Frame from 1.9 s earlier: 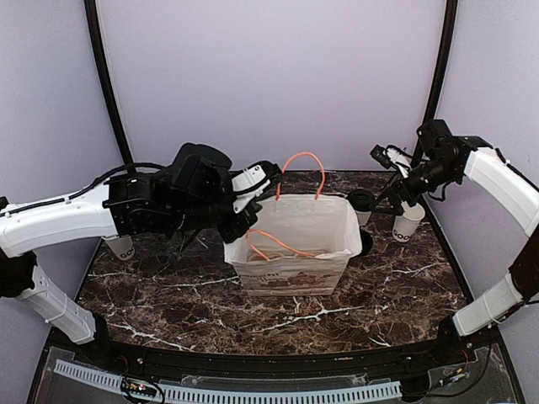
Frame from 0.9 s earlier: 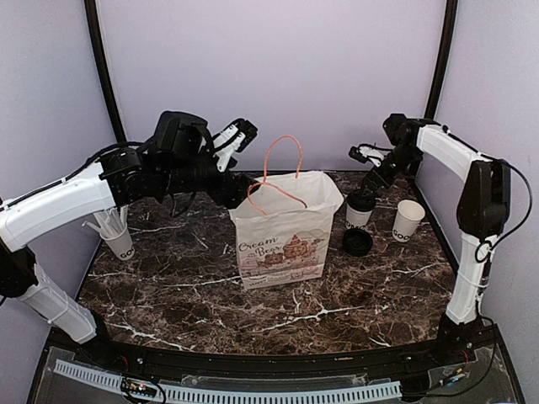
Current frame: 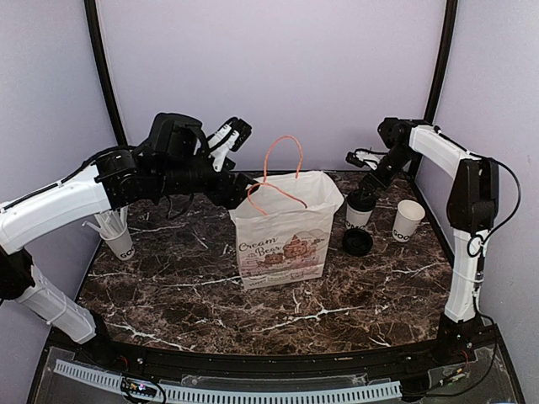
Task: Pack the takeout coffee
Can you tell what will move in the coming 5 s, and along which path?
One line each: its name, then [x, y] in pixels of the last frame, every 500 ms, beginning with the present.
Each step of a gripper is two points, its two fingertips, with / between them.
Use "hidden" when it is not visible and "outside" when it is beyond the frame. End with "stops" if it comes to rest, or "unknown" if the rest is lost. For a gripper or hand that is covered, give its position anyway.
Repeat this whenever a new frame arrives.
white paper bag with orange handles: [285, 228] [285, 228] [285, 228] [285, 228] [285, 228] [285, 228] [285, 228] [285, 228] [287, 237] [291, 253] [297, 270]
white coffee cup with black lid: [359, 210] [359, 210] [359, 210] [359, 210] [361, 200] [358, 145] [332, 154] [300, 179] [295, 227] [307, 253] [317, 256]
robot's left gripper: [233, 165]/[257, 185] [231, 165]/[255, 185] [232, 168]/[256, 187] [232, 169]/[257, 188] [219, 158]/[246, 176] [210, 150]/[236, 164] [210, 154]/[234, 159] [218, 167]/[238, 169] [218, 167]/[237, 169] [239, 192]/[251, 192] [271, 225]/[280, 225]
robot's right gripper: [359, 202]/[371, 188] [355, 204]/[367, 190] [356, 205]/[367, 192] [356, 206]/[367, 193] [358, 201]/[367, 189] [371, 139]/[377, 119] [355, 154]/[352, 124] [312, 183]/[311, 154] [302, 232]/[297, 201] [328, 266]/[314, 233] [335, 278]/[319, 249]

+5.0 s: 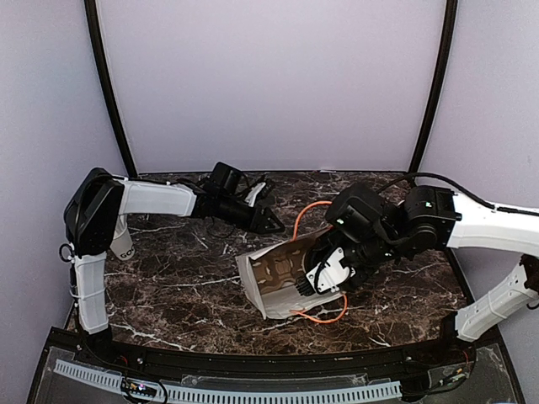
white coffee cup with black lid: [318, 256] [312, 257] [308, 256] [307, 254] [311, 256] [311, 256] [310, 256] [313, 252] [313, 252] [312, 256] hidden
brown cardboard cup carrier: [288, 263] [286, 264] [286, 263] [287, 262] [290, 265] [291, 266] [292, 266] [293, 265] [291, 267] [291, 269] [290, 277]
robot's left gripper: [273, 228]/[283, 229] [280, 234]/[288, 234] [283, 238]/[289, 238] [286, 238]/[290, 238] [287, 240]/[291, 239] [287, 240]/[291, 240] [287, 241]/[291, 240] [288, 244]/[292, 243] [288, 245]/[291, 245] [288, 247]/[292, 247] [287, 251]/[291, 250]
robot's right gripper: [334, 277]/[317, 248] [324, 274]/[309, 247] [320, 271]/[307, 244] [316, 269]/[304, 242] [323, 271]/[309, 244] [321, 270]/[307, 243] [320, 269]/[307, 243] [322, 267]/[308, 241] [322, 270]/[307, 244] [322, 273]/[306, 247] [323, 280]/[306, 255]

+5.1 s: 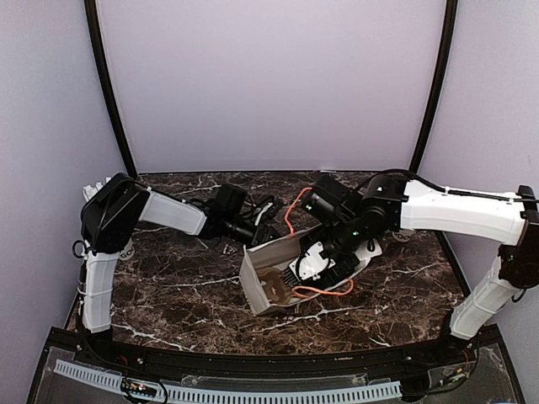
white paper bag with orange handles: [302, 266] [300, 263] [295, 257] [295, 263] [295, 263] [296, 263] [296, 263] [298, 263] [304, 263] stops
robot's left gripper: [286, 251]/[290, 250] [279, 239]/[284, 238] [266, 226]/[272, 225] [264, 225]/[270, 224] [261, 225]/[267, 224] [255, 223]/[261, 222] [248, 222]/[255, 221] [247, 223]/[254, 222] [245, 225]/[253, 224] [243, 213]/[251, 213] [242, 192]/[250, 193]
robot's right gripper: [323, 281]/[305, 256] [319, 278]/[306, 253] [314, 277]/[303, 254] [315, 287]/[305, 264] [314, 287]/[305, 264] [316, 289]/[306, 266] [315, 287]/[306, 263] [316, 287]/[307, 263] [321, 287]/[307, 253] [322, 285]/[307, 250] [318, 268]/[302, 230]

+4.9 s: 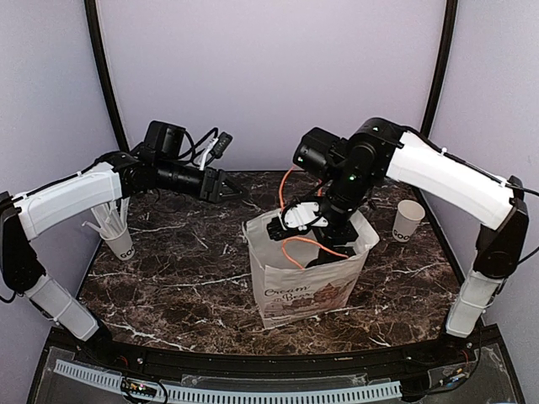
white paper bag with orange handles: [307, 263] [308, 262] [308, 260] [307, 248] [285, 234] [296, 244] [308, 270] [310, 278] [296, 245] [286, 230] [284, 229]
white coffee cup with black lid: [318, 275] hidden hidden hidden hidden [301, 250] [309, 263] [312, 266] [303, 249] hidden hidden
brown cardboard cup carrier: hidden hidden hidden hidden hidden [283, 260] [288, 270] [288, 272] hidden hidden hidden
robot's left gripper: [240, 193]/[248, 194] [271, 192]/[279, 199] [277, 212]/[280, 215] [279, 199]/[279, 199] [267, 196]/[267, 196] [273, 205]/[274, 205] [291, 244]/[291, 244] [292, 257]/[292, 257] [272, 208]/[273, 208] [250, 179]/[263, 193] [188, 153]/[213, 165]
robot's right gripper: [319, 272]/[303, 234] [322, 256]/[305, 215] [327, 242]/[311, 197] [349, 156]/[354, 110] [372, 159]/[383, 123] [372, 166]/[383, 131] [373, 166]/[385, 131] [373, 166]/[385, 132] [373, 168]/[385, 134] [376, 173]/[388, 139] [392, 164]/[410, 142]

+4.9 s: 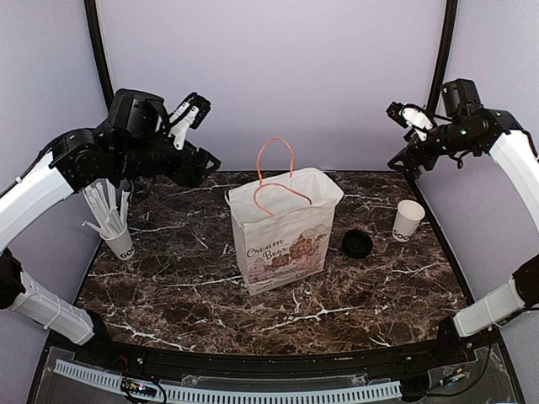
white paper-wrapped straw: [106, 234] [106, 234] [106, 234] [106, 234] [106, 234] [106, 234] [106, 234] [106, 234] [106, 234] [106, 233] [101, 217]
robot's left gripper: [196, 151]/[219, 165] [152, 185]/[176, 192] [99, 189]/[120, 189] [94, 214]/[111, 212] [92, 223]/[108, 220] [86, 221]/[98, 216] [79, 222]/[85, 220] [82, 221]/[90, 217] [87, 226]/[94, 223] [88, 221]/[89, 221] [81, 202]/[82, 201]
robot's right gripper: [390, 165]/[406, 139] [398, 205]/[418, 195] [396, 205]/[411, 192] [394, 211]/[408, 198] stops

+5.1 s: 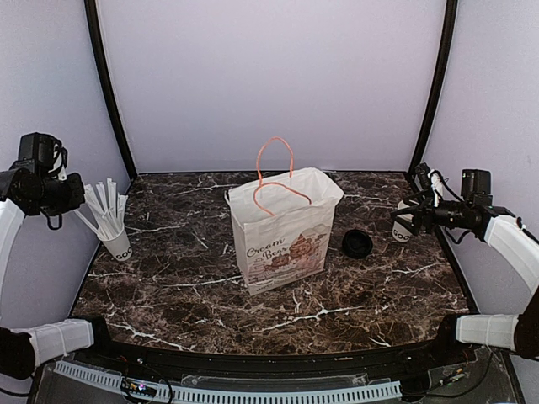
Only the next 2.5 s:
white paper-wrapped straw: [100, 215] [92, 168] [147, 150] [206, 172] hidden hidden
robot's left gripper: [80, 197]/[81, 197] [69, 159]/[69, 158] [118, 128]/[118, 128] [159, 138]/[159, 138] [217, 164]/[228, 166] [179, 157]/[210, 170]

